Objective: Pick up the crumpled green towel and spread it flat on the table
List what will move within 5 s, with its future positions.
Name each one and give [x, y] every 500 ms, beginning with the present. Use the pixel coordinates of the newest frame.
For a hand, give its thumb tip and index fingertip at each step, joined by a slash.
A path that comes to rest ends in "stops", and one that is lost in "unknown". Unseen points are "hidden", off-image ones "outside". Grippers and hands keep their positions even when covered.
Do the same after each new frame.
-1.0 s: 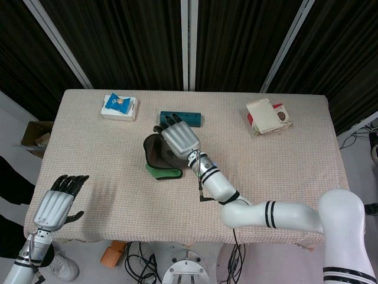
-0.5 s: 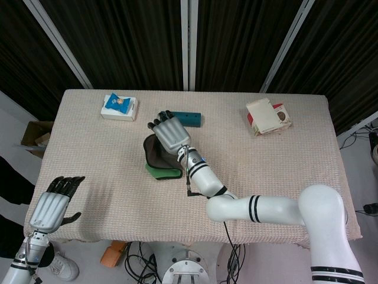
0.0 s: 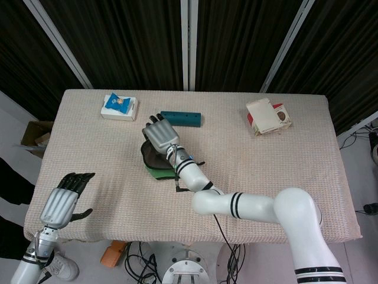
green towel: [162, 157] [161, 151] [164, 141] [153, 150] [153, 147] [153, 145] [153, 144] [157, 143] [165, 132] [162, 120] [157, 143]
left robot hand: [92, 210]/[94, 174] [129, 199]/[133, 168] [152, 191]/[155, 160] [153, 184]/[156, 157] [156, 170]/[153, 149] [154, 160]/[149, 144] [151, 158]/[148, 144] [146, 156]/[144, 145] [130, 146]/[129, 136] [121, 127]/[118, 117] [121, 164]/[122, 152]
right robot hand: [149, 140]/[144, 131] [148, 125]/[145, 112] [157, 114]/[155, 96] [130, 129]/[128, 113] [131, 128]/[129, 112] [134, 127]/[132, 112] [141, 125]/[139, 111] [159, 121]/[157, 109] [187, 115]/[184, 104] [186, 103]/[181, 94] [189, 137]/[182, 128]

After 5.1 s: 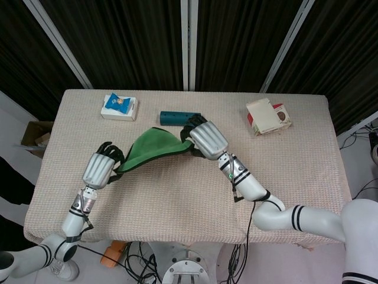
green towel: [156, 149] [156, 164] [162, 170] [170, 180] [171, 183] [171, 183] [171, 183] [171, 183] [171, 183] [170, 184] [168, 185]
left robot hand: [121, 175]/[123, 162] [120, 195]/[124, 183] [125, 204]/[128, 193] [120, 204]/[126, 190] [113, 199]/[120, 179] [116, 198]/[123, 181] [133, 212]/[144, 200] [148, 220]/[157, 209] [147, 220]/[154, 212] [139, 221]/[144, 213] [131, 220]/[137, 208]
right robot hand: [190, 146]/[182, 137] [189, 168]/[182, 160] [194, 183]/[188, 175] [201, 192]/[196, 185] [208, 193]/[199, 182] [224, 183]/[209, 160] [239, 175]/[219, 140] [242, 175]/[223, 140] stops

